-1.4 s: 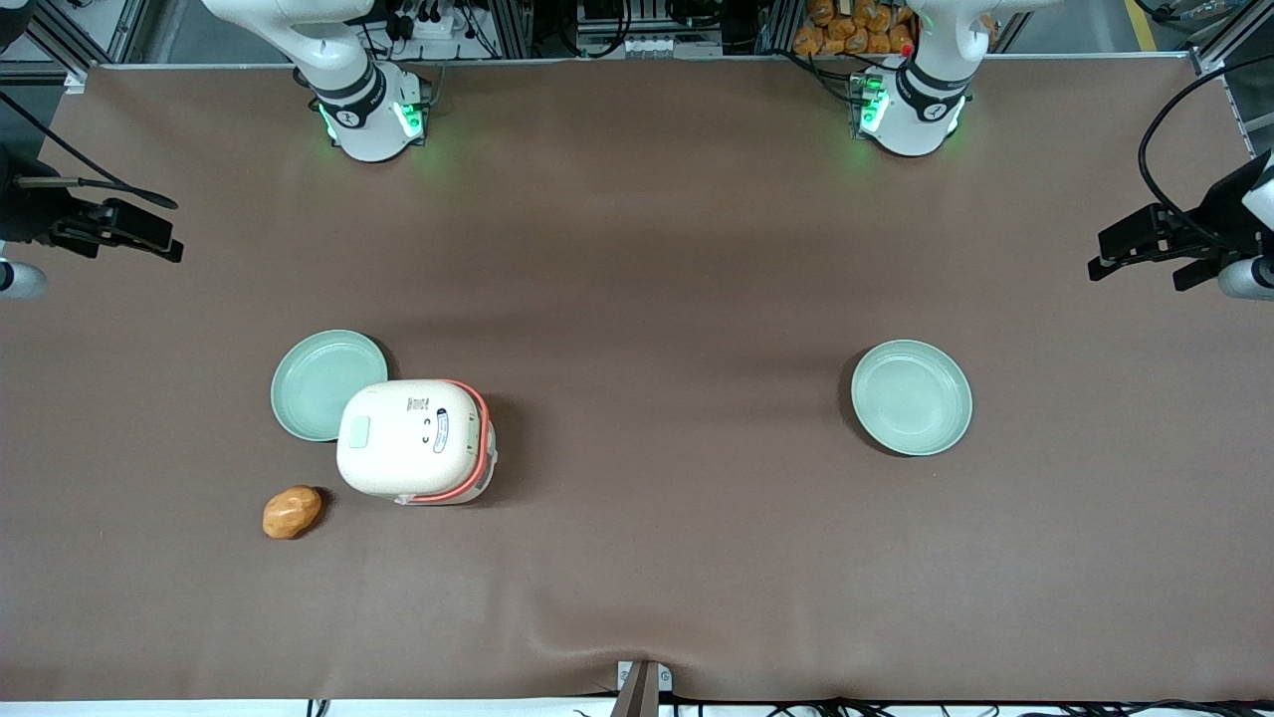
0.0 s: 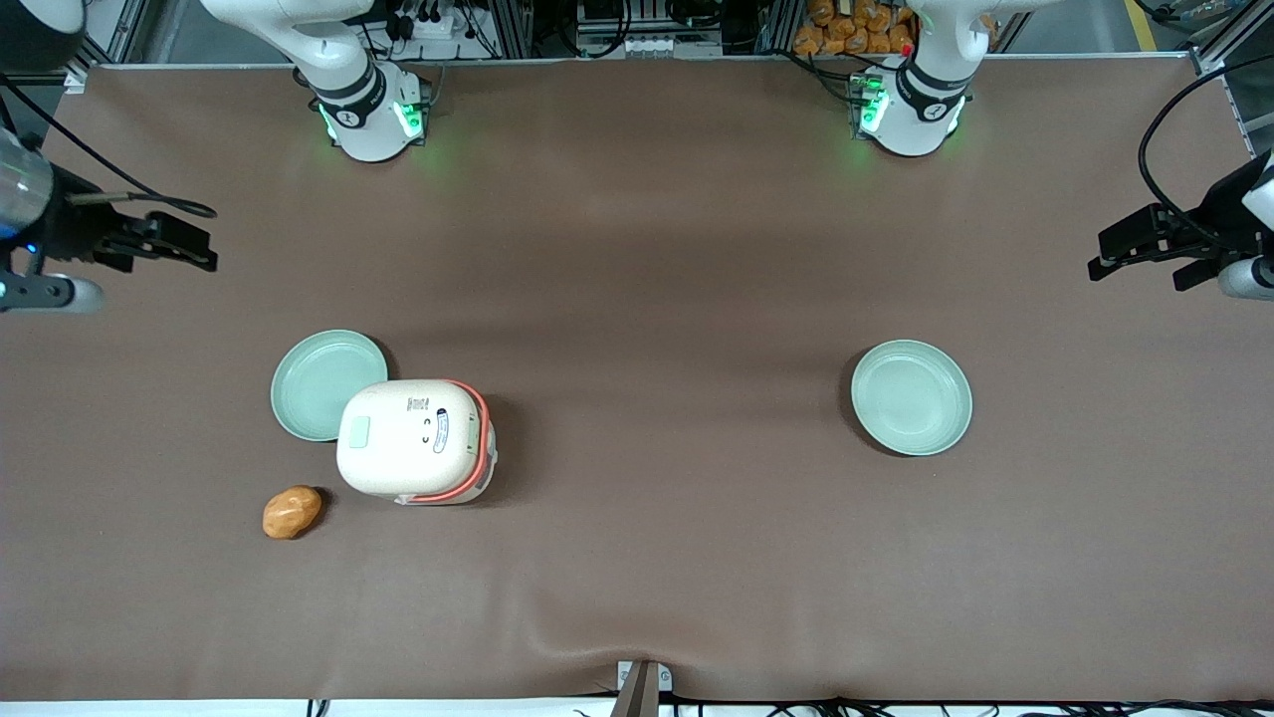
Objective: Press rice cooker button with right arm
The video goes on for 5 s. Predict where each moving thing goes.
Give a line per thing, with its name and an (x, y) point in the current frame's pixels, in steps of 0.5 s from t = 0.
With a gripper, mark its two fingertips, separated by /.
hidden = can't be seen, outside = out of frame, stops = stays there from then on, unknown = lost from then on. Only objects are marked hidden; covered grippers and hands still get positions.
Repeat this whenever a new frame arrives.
gripper: (137, 265)/(213, 263) (199, 338)/(269, 333) (288, 403)/(308, 401) (330, 427)/(331, 426) (355, 424)/(356, 424) (364, 420)/(365, 420) (363, 421)/(365, 421) (361, 422)/(365, 421) (353, 428)/(361, 427) (310, 419)/(344, 414) (209, 340)/(282, 330)

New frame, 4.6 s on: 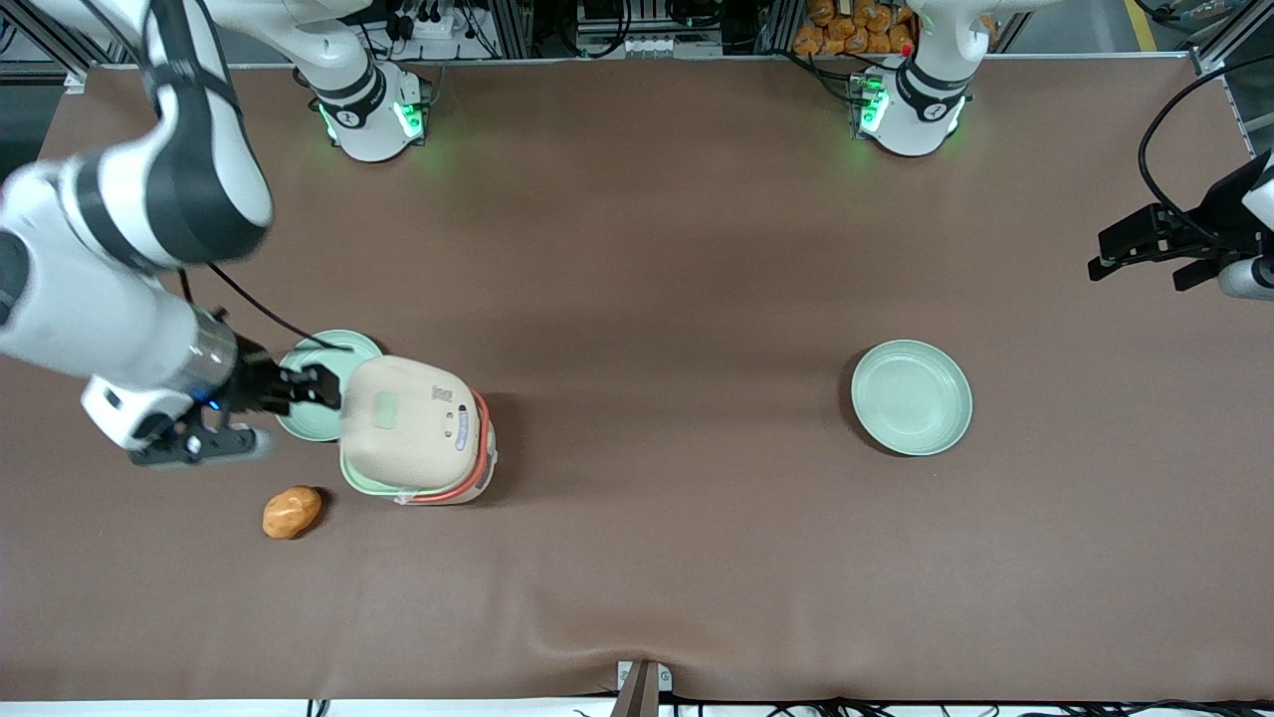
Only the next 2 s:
gripper: (293, 408)/(337, 402) (186, 329)/(259, 320) (78, 273)/(163, 261) (53, 266)/(138, 256) (55, 266)/(140, 256)

